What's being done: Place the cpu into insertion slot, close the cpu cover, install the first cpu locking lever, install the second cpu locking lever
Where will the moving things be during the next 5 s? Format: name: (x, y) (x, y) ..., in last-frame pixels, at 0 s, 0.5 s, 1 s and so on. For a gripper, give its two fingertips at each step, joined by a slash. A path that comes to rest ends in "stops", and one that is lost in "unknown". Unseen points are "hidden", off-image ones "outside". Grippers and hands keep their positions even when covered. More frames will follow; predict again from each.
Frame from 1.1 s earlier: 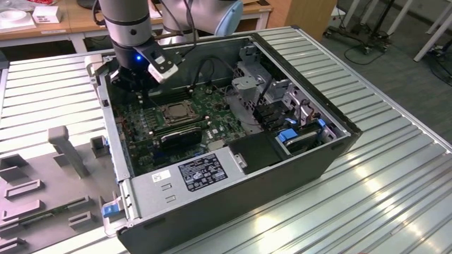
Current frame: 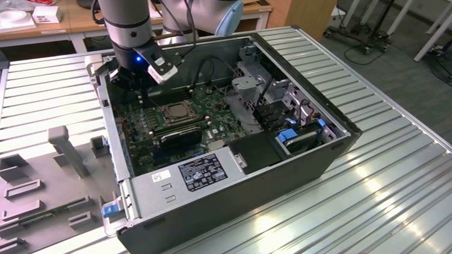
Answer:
metal cpu locking lever: (150, 101) (150, 101) (150, 101) (150, 101) (150, 101) (150, 101) (150, 100) (150, 100) (158, 96) (165, 96) (169, 97)
gripper: (146, 98)/(146, 98) (146, 98)/(146, 98) (146, 98)/(146, 98) (145, 97)/(145, 97) (144, 97)/(144, 97) (143, 98)/(142, 98) stops

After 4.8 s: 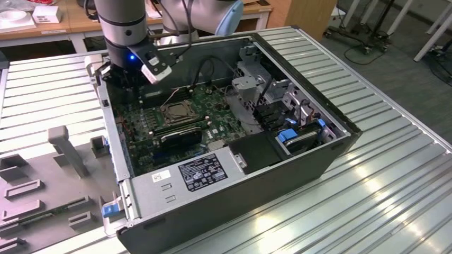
gripper: (138, 97)/(138, 97) (143, 97)/(142, 97) (149, 97)/(149, 97) (157, 96)/(157, 97) (165, 95)/(165, 95) (166, 96)/(165, 96) (166, 95)/(166, 95) (168, 94)/(168, 94) stops

